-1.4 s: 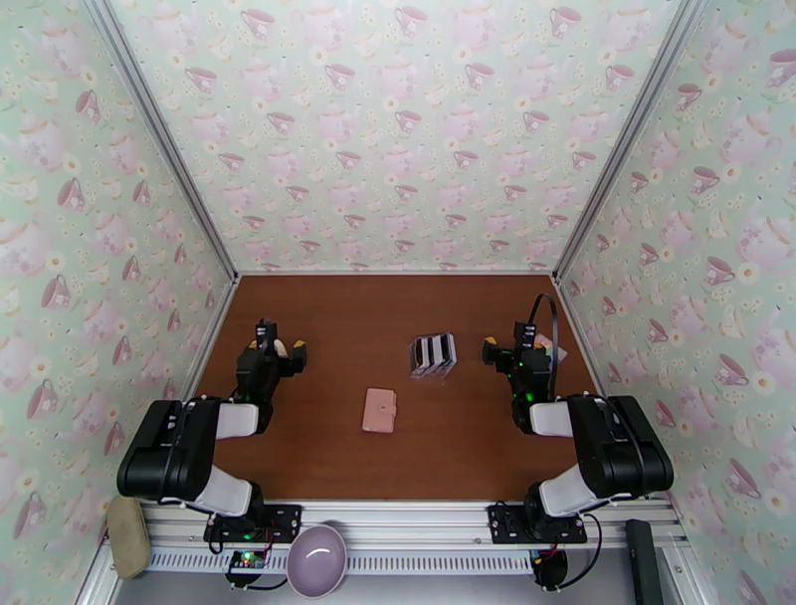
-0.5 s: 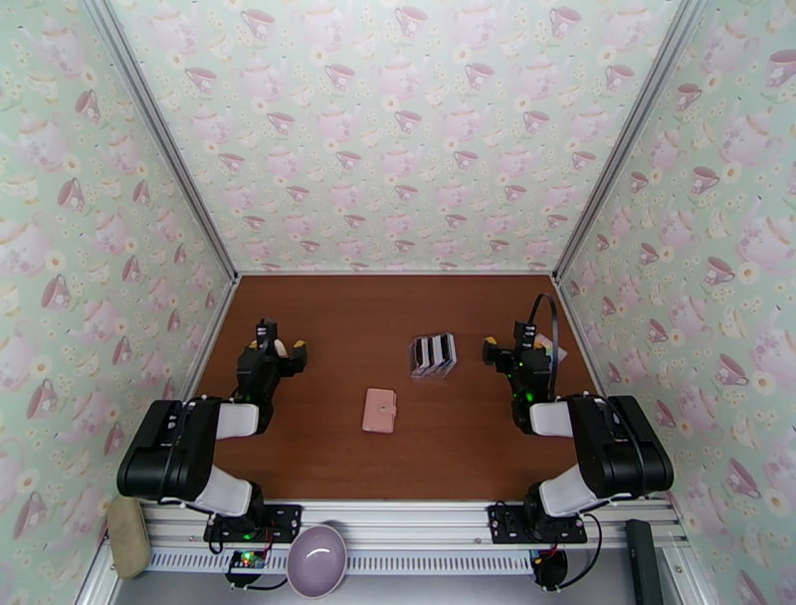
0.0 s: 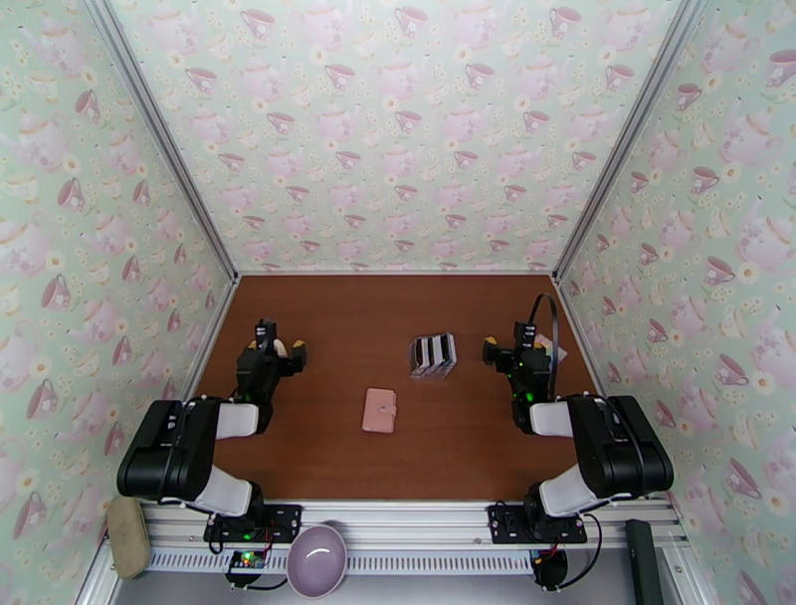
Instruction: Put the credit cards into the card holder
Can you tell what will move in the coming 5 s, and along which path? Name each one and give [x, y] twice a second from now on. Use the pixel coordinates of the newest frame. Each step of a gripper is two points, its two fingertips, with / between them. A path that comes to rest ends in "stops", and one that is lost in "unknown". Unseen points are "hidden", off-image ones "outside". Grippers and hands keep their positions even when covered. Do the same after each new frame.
left gripper: [252, 344]/[300, 342] [290, 350]/[320, 354] [327, 357]/[340, 365] [357, 373]/[358, 386] [368, 403]/[367, 417] [368, 413]/[368, 426] [368, 413]/[368, 426] [367, 414]/[367, 427] [367, 415]/[367, 427] [371, 412]/[371, 424] [374, 409]/[374, 421]
right gripper: [490, 339]/[539, 344] [479, 344]/[521, 344] [468, 349]/[504, 344] [445, 363]/[471, 354] [397, 397]/[402, 388] [379, 410]/[382, 400] [374, 410]/[377, 400] [379, 410]/[381, 400] [382, 411]/[383, 401] stops

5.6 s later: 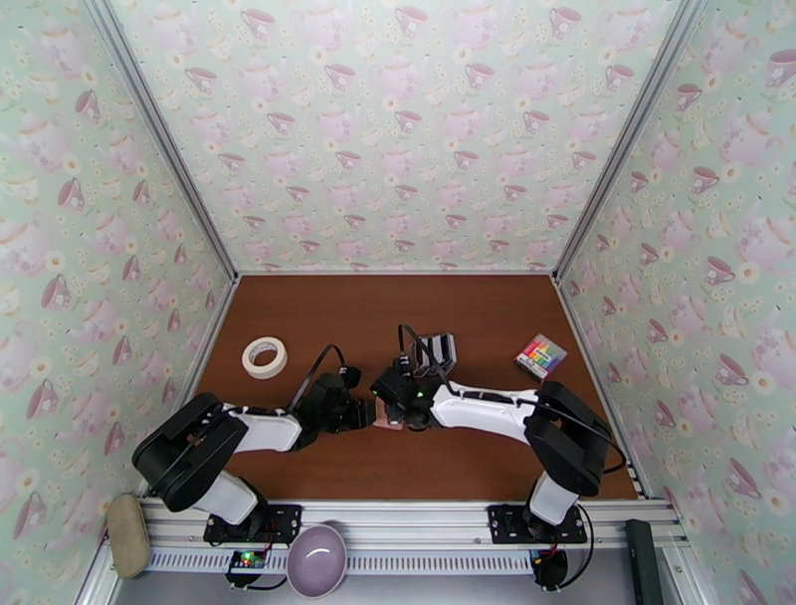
right gripper: [396, 411]/[397, 403] [407, 411]/[408, 405] [408, 411]/[410, 405] [407, 410]/[408, 403] [403, 409]/[404, 402] [399, 408]/[400, 400] [410, 409]/[410, 401] [415, 412]/[415, 401] [414, 412]/[414, 400] stops

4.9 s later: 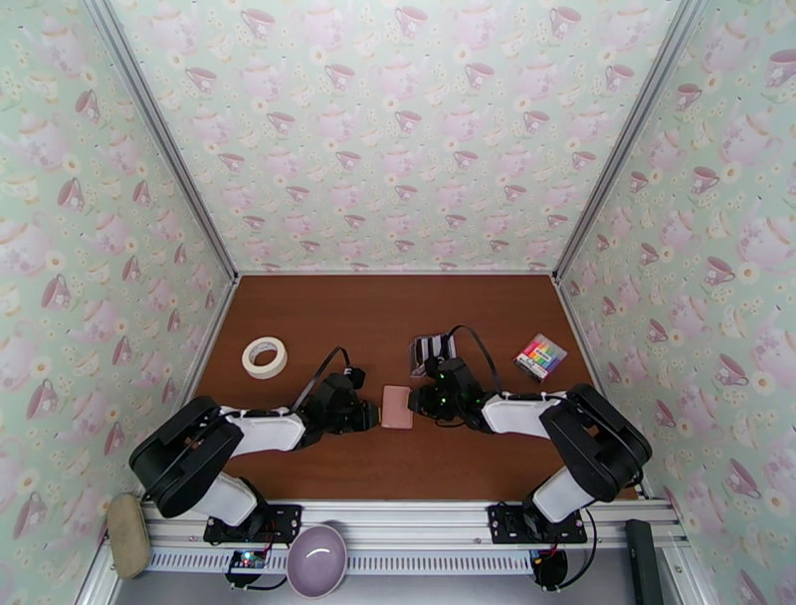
left gripper: [379, 410]/[379, 421] [382, 412]/[383, 423] [386, 414]/[387, 425] [385, 415]/[387, 426] [384, 414]/[386, 425] [384, 413]/[385, 424] [382, 412]/[383, 423] [382, 410]/[383, 422] [382, 409]/[383, 421] [374, 399]/[374, 410] [364, 394]/[366, 405]
right gripper: [409, 408]/[409, 397] [410, 407]/[410, 396] [411, 406]/[411, 395] [411, 407]/[411, 395] [410, 407]/[410, 396] [410, 408]/[410, 396] [406, 409]/[406, 398] [404, 406]/[405, 395] [402, 404]/[403, 393] [395, 398]/[398, 387] [388, 397]/[391, 386]

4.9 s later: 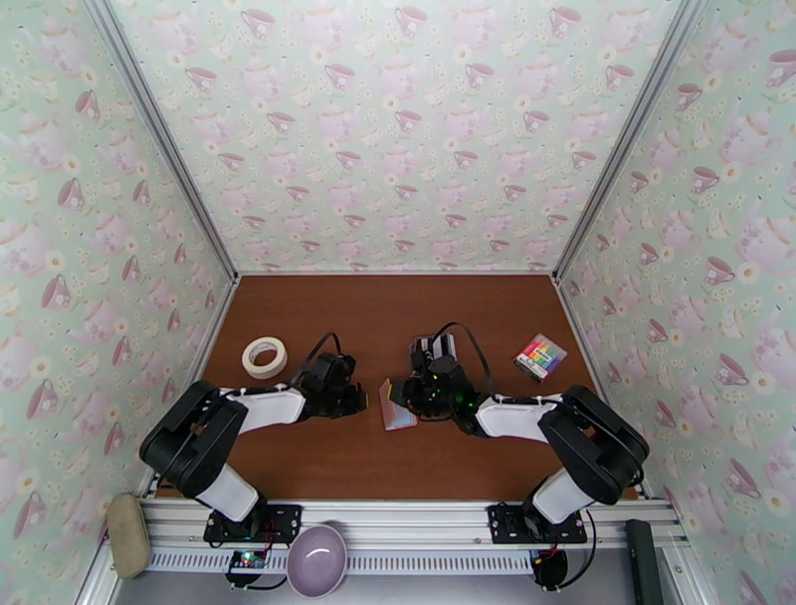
pink card holder: [396, 406] [396, 406] [392, 406] [390, 407] [389, 409] [389, 412] [388, 414] [387, 416] [382, 413] [378, 405] [378, 397]
left gripper: [367, 395]/[368, 406] [354, 391]/[356, 402] [364, 369]/[366, 380] [373, 370]/[373, 382] [379, 372]/[379, 384] [375, 379]/[375, 389] [372, 386]/[372, 394] [367, 392]/[367, 400] [362, 395]/[362, 403] [358, 389]/[358, 397] [356, 381]/[356, 389]
right gripper: [389, 397]/[392, 386] [383, 397]/[386, 386] [378, 402]/[382, 391] [377, 403]/[380, 392] [377, 405]/[380, 393] [382, 409]/[385, 397] [387, 412]/[390, 401] [392, 416]/[395, 404] [392, 414]/[394, 403] [388, 404]/[390, 393] [388, 396]/[391, 386]

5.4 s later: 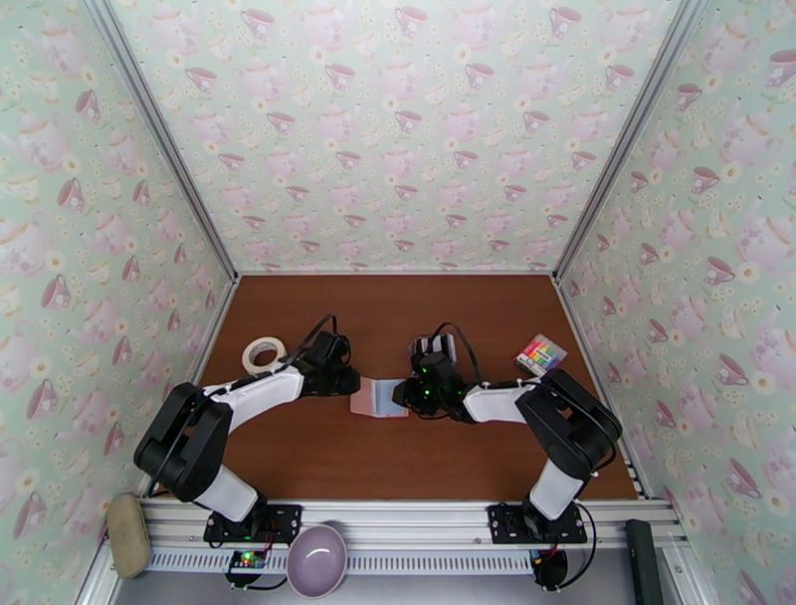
left gripper: [359, 381]/[359, 390] [357, 394]/[357, 401] [359, 394]/[359, 401] [357, 393]/[357, 400] [356, 392]/[356, 400] [356, 392]/[356, 400] [362, 389]/[362, 399] [369, 386]/[369, 397] [371, 398]/[371, 410] stops
right gripper: [392, 400]/[394, 390] [391, 399]/[393, 389] [385, 387]/[387, 377] [386, 387]/[388, 377] [387, 388]/[389, 378] [379, 392]/[381, 382] [377, 393]/[379, 383] stops

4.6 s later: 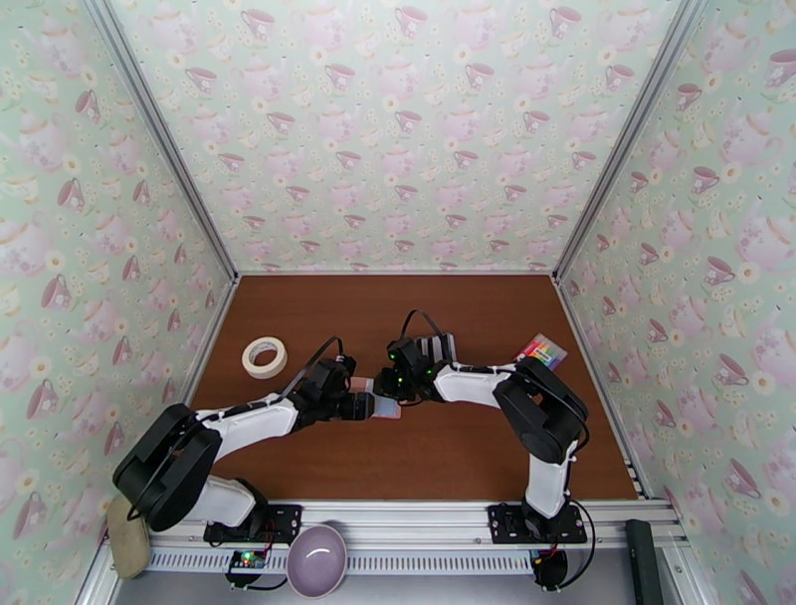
left gripper: [373, 401]/[373, 412] [377, 400]/[377, 411] [374, 402]/[373, 412] [372, 401]/[370, 411] [371, 401]/[369, 411] [372, 401]/[371, 411] [370, 402]/[369, 412] [363, 399]/[362, 410] [353, 400]/[351, 410] stops
right gripper: [373, 392]/[376, 382] [372, 392]/[375, 382] [373, 390]/[375, 380] [377, 388]/[379, 378] [377, 386]/[380, 376] [374, 385]/[376, 375] [368, 382]/[370, 372] [355, 377]/[358, 367] [348, 378]/[351, 368] [348, 380]/[351, 370] [364, 373]/[367, 363]

